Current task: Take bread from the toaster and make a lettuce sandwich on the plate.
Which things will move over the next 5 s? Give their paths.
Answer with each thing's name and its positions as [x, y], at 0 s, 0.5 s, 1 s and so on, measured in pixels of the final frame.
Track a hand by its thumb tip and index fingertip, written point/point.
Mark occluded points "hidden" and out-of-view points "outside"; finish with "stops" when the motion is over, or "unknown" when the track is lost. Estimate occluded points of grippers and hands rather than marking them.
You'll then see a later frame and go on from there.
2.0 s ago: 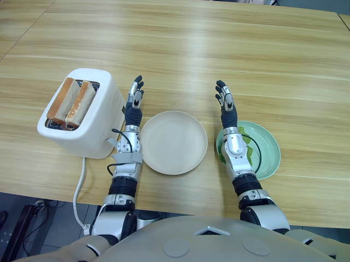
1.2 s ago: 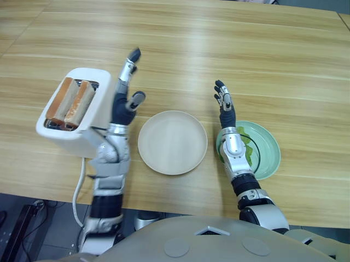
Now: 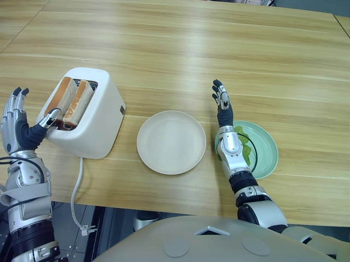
white bread slice: [67, 106] [67, 106] [66, 104] [66, 104] [35, 84] [62, 67] [152, 87] [182, 131] [179, 136] [178, 136] [178, 139]
left robot hand: [58, 110]/[27, 90] [63, 111]/[33, 92] [61, 110]/[45, 103] [60, 110]/[46, 103] [25, 100]/[17, 86] [47, 82]/[37, 65] [136, 87]/[124, 72] [172, 122]/[169, 110] [171, 127]/[167, 116] [168, 128]/[164, 119] [168, 132]/[164, 122]
right robot hand: [225, 104]/[215, 81] [225, 104]/[216, 81] [225, 104]/[215, 81] [224, 105]/[214, 83] [222, 105]/[213, 83] [230, 95]/[224, 70] [254, 74]/[256, 38] [267, 83]/[277, 35] [262, 119]/[272, 75] [245, 145]/[245, 106] [239, 161]/[234, 125]

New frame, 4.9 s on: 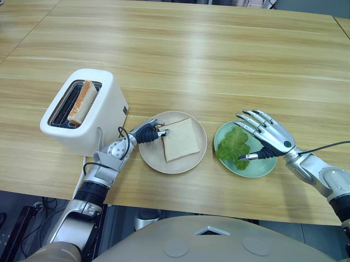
green lettuce leaf: [234, 147] [234, 147] [234, 144] [235, 129] [235, 130] [235, 131] [235, 132] [235, 132] [233, 132] [234, 130] [236, 128]
mint green plate: [247, 150] [245, 148] [246, 146] [249, 136] [249, 136] [249, 136] [249, 136] [249, 136] [248, 135] [249, 133] [252, 130]
left robot hand: [168, 131]/[164, 123] [170, 137]/[167, 119] [177, 147]/[178, 121] [182, 156]/[188, 126] [183, 155]/[187, 126] [183, 154]/[187, 126] [184, 154]/[186, 126] [183, 155]/[186, 128] stops
right robot hand: [239, 158]/[235, 122] [240, 168]/[233, 135] [240, 164]/[234, 136] [240, 145]/[238, 141] [239, 146]/[237, 131] [238, 146]/[235, 120] [237, 146]/[235, 112] [239, 145]/[237, 113] [238, 146]/[236, 116] [237, 144]/[235, 120] [239, 137]/[236, 123]

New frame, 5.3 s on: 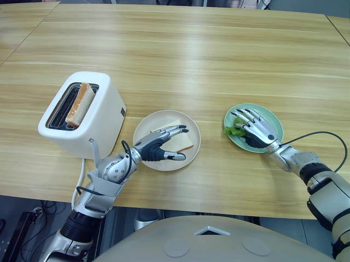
green lettuce leaf: [237, 127] [221, 124] [200, 123] [181, 122] [177, 126] [173, 131] [172, 135] stops
left robot hand: [185, 157]/[188, 130] [183, 155]/[185, 129] [181, 152]/[180, 127] [178, 147]/[175, 122] [158, 121]/[163, 90] [156, 120]/[166, 86] [162, 126]/[174, 92] [166, 128]/[178, 95] [169, 131]/[182, 97] [139, 108]/[148, 54] [88, 87]/[72, 35]
right robot hand: [240, 133]/[236, 126] [223, 129]/[219, 122] [202, 128]/[198, 120] [182, 127]/[178, 119] [180, 131]/[176, 123] [176, 137]/[172, 129] [175, 142]/[171, 130] [177, 141]/[173, 116] [179, 140]/[174, 101] [189, 123]/[186, 88] [198, 112]/[198, 80]

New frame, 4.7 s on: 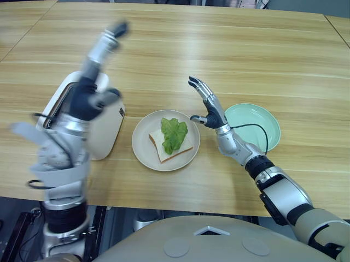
white bread slice: [83, 109] [83, 109] [83, 109] [83, 109] [81, 105] [79, 99] [78, 74] [91, 61] [162, 103] [177, 123] [176, 128]
left robot hand: [119, 93]/[126, 26] [73, 84]/[44, 39] [95, 110]/[74, 84] [90, 112]/[67, 89] [83, 107]/[65, 90] [77, 100]/[65, 89] [69, 74]/[53, 61] [78, 60]/[61, 47] [156, 95]/[149, 84] [172, 113]/[168, 102] [171, 118]/[167, 109]
right robot hand: [191, 117]/[189, 82] [201, 109]/[203, 80] [203, 106]/[206, 78] [207, 105]/[210, 77] [207, 104]/[211, 77] [207, 105]/[211, 78] [204, 111]/[208, 79] [201, 122]/[202, 83] [196, 152]/[186, 104] [197, 159]/[184, 112] [198, 164]/[185, 120]

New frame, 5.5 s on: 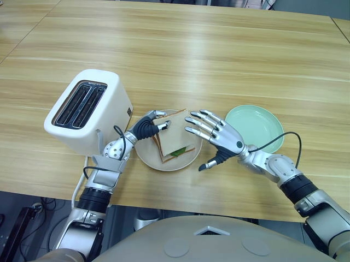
white bread slice: [172, 142] [172, 142] [172, 142] [172, 142] [172, 142] [172, 141] [174, 140] [176, 139] [178, 139] [178, 139] [179, 133]
white bread slice: [174, 132] [174, 134] [176, 134] [174, 134] [173, 134] [174, 133] [180, 133] [182, 130] [185, 130] [186, 130] [187, 126]
green lettuce leaf: [176, 135] [176, 135] [176, 135] [175, 135] [174, 134] [175, 134] [179, 135] [182, 133] [184, 133] [184, 133] [185, 128]
beige plate: [168, 140] [168, 140] [168, 140] [168, 140] [168, 140] [168, 140] [169, 139] [170, 138] [173, 138] [174, 138] [176, 131]
left robot hand: [170, 122]/[166, 114] [171, 124]/[167, 116] [173, 125]/[169, 117] [171, 126]/[166, 117] [168, 126]/[164, 117] [167, 122]/[161, 108] [169, 111]/[159, 86] [168, 93]/[160, 71] [164, 101]/[164, 93] [168, 171]/[172, 165] [172, 182]/[178, 179]
right robot hand: [199, 169]/[185, 129] [197, 177]/[180, 141] [190, 181]/[169, 147] [188, 180]/[168, 146] [186, 180]/[166, 146] [185, 178]/[167, 145] [188, 174]/[172, 141] [187, 152]/[173, 119] [209, 113]/[205, 108] [199, 166]/[195, 161] [193, 186]/[188, 182]

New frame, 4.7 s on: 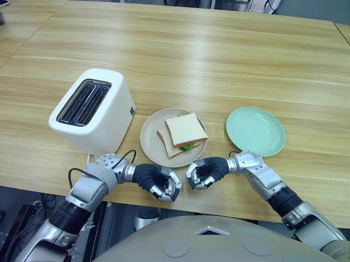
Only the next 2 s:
white bread slice: [178, 139] [180, 130] [186, 111] [191, 102] [189, 100]
white bread slice: [186, 130] [188, 123] [192, 106] [195, 100] [194, 97]
green lettuce leaf: [184, 133] [186, 126] [190, 109] [194, 103] [192, 100]
beige plate: [174, 138] [178, 127] [185, 108] [190, 99] [192, 97]
left robot hand: [170, 199]/[176, 194] [174, 171]/[180, 169] [179, 133]/[183, 129] [181, 115]/[183, 110] [167, 84]/[158, 61]
right robot hand: [195, 187]/[190, 182] [191, 185]/[187, 182] [184, 162]/[178, 160] [179, 138]/[174, 133] [184, 96]/[189, 67]

